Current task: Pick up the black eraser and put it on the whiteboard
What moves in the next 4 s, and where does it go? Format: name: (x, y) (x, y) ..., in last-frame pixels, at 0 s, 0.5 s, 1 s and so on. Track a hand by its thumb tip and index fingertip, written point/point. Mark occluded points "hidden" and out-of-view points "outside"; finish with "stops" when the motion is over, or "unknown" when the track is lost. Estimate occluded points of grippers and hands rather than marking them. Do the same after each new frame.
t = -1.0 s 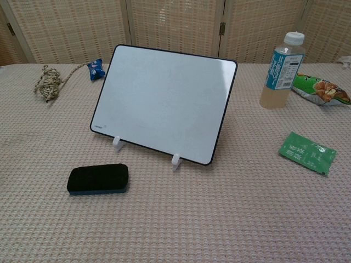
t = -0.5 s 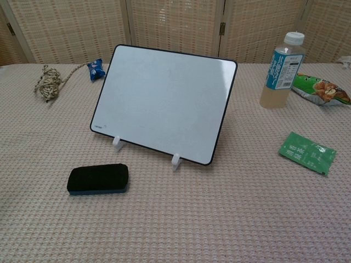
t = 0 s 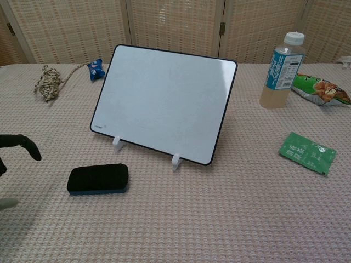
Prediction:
black eraser: (98, 179) (98, 179) (99, 176) (103, 139) (132, 113) (169, 111) (172, 112) stops
robot hand: (17, 202)/(39, 159) (71, 193)/(86, 161) (89, 188)/(98, 162) (93, 152)/(101, 126) (123, 126)/(130, 98) (159, 123)/(168, 95) (162, 124)/(171, 91) (147, 130)/(158, 85) (29, 134)/(34, 88)

